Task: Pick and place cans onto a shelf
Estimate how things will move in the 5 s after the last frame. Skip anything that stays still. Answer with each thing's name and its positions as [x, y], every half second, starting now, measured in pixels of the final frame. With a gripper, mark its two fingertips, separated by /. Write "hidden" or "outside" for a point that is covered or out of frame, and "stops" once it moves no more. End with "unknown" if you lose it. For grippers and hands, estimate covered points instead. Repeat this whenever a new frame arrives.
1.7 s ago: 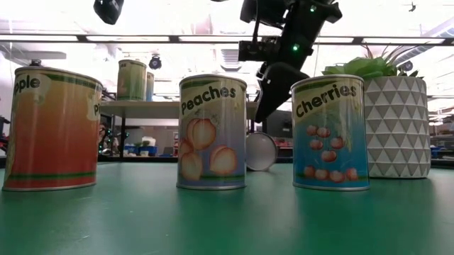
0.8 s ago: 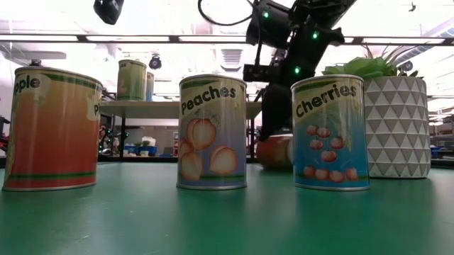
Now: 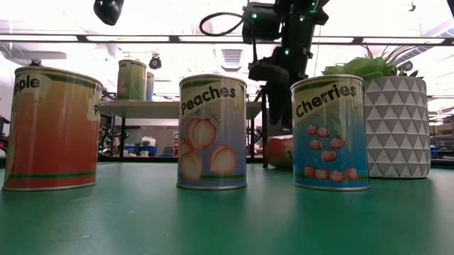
pineapple can: [290, 152] [298, 151] [302, 151] hidden [230, 20] [231, 17] [231, 16] [231, 16] [231, 16] [232, 14] [243, 26]
cherries can: [330, 132] [330, 132] [330, 132] [330, 132] [330, 132] [330, 132] [330, 132] [330, 132] [330, 132] [330, 132] [352, 131]
robot's left gripper: outside outside outside outside [165, 1]/[165, 1] [197, 8]/outside [202, 37]/[208, 19] [217, 37]/[226, 20] [220, 39]/[228, 27] [220, 34]/[227, 19] outside
robot's right gripper: [272, 123]/[281, 124] [288, 153]/[304, 146] [292, 160]/[302, 155] [248, 82]/[256, 90] outside/[221, 9] outside/[225, 4] outside/[224, 5] outside/[223, 3] outside/[223, 4] outside outside

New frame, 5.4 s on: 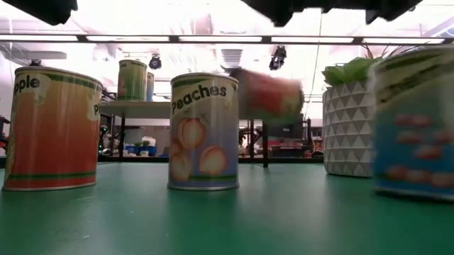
pineapple can: [267, 96] [283, 147] [287, 149] [290, 151] [286, 150] [276, 120] [237, 50] [193, 29] [183, 65] [182, 81] [182, 81]
cherries can: [417, 125] [428, 124] stops
robot's left gripper: outside outside outside [165, 2]/outside [164, 5]/outside outside outside outside stops
robot's right gripper: outside [249, 26]/[250, 45] [277, 55]/[282, 83] [276, 112]/[287, 123] [272, 145]/[284, 149] [271, 139]/[278, 142] [209, 18]/[223, 39] [166, 21]/[183, 32] [162, 66]/[180, 71] [167, 80]/[186, 84] [169, 75]/[188, 79]

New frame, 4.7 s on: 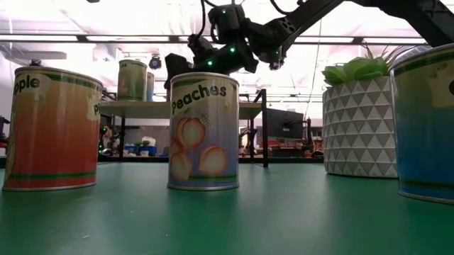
pineapple can: [184, 81] [182, 81] [179, 81] [177, 81] [174, 81] [170, 80] stops
robot's left gripper: outside outside outside outside outside outside outside [105, 63]/[109, 58] [85, 90]/[86, 91] [83, 94]/[83, 94] [80, 97]/[80, 97]
robot's right gripper: [168, 83]/[187, 87] [174, 65]/[193, 70] [195, 68]/[207, 70] [195, 77]/[196, 77] [191, 69]/[191, 70] [186, 74]/[186, 74] [195, 65]/[195, 65] [207, 42]/[207, 42] [207, 39]/[207, 39] [210, 42]/[210, 42] [214, 45]/[214, 45]

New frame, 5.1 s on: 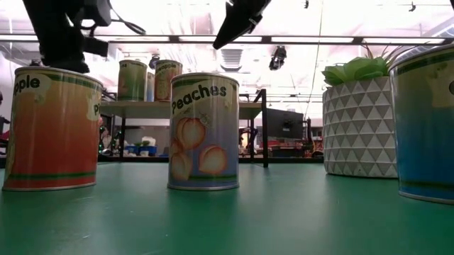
robot's left gripper: [78, 99]/[78, 99] [79, 102]/[79, 102] [75, 103]/[75, 103] [81, 95]/[81, 95] [101, 72]/[101, 72] [97, 80]/[97, 80] [98, 102]/[98, 102] [92, 106]/[92, 106] [92, 111]/[92, 111] [95, 111]/[95, 111] [101, 103]/[101, 103]
robot's right gripper: [215, 46]/[215, 46] [217, 48]/[217, 48] [221, 51]/[221, 51] [225, 56]/[225, 56] [217, 70]/[217, 70] [200, 82]/[200, 82] [207, 91]/[207, 91] [209, 94]/[209, 94] [217, 102]/[218, 102] [224, 107]/[224, 107] [220, 82]/[220, 82]

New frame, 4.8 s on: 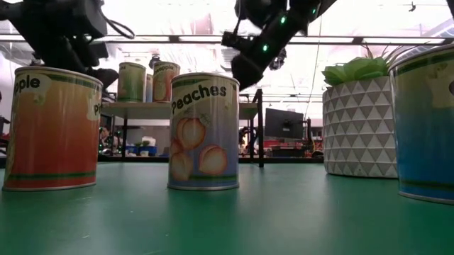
pineapple can: [53, 129] [53, 129] [53, 129] [67, 129] [123, 132] [126, 132] [125, 132] [124, 132] [123, 132] [143, 75] [189, 26]
peaches can: [204, 132] [204, 132] [204, 132] [204, 132] [204, 132] [204, 132] [204, 132] [204, 132] [204, 132] [211, 132] [220, 132]
robot's left gripper: [100, 106]/[100, 106] [93, 101]/[93, 101] [29, 72]/[29, 72] [7, 104]/[7, 104] [89, 85]/[89, 85] [104, 47]/[104, 47] outside outside outside outside outside
robot's right gripper: [222, 96]/[222, 96] [216, 58]/[216, 58] [202, 41]/[203, 41] [199, 34]/[199, 34] [198, 28]/[198, 29] [172, 29]/[178, 49] [131, 33]/[148, 60] [139, 97]/[160, 109] [133, 103]/[150, 111] [149, 35]/[154, 57] outside

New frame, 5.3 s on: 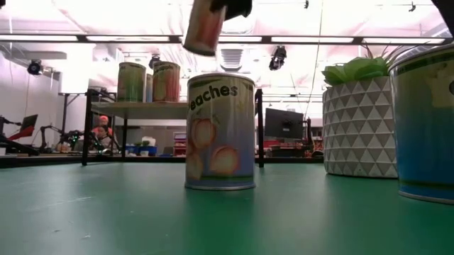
pineapple can: [206, 21] [211, 76] [210, 85] [210, 86] [210, 86] [209, 86] [207, 87] [207, 87] [200, 87] [187, 86] [183, 86]
robot's right gripper: [213, 11]/[214, 23] [215, 71]/[216, 73] [211, 80]/[213, 80] [210, 79]/[212, 80] [210, 79]/[213, 81] [210, 79]/[213, 81] [212, 67]/[216, 70] [225, 75]/[227, 76] [207, 84]/[207, 84] [201, 85]/[201, 85] [199, 85]/[199, 85]

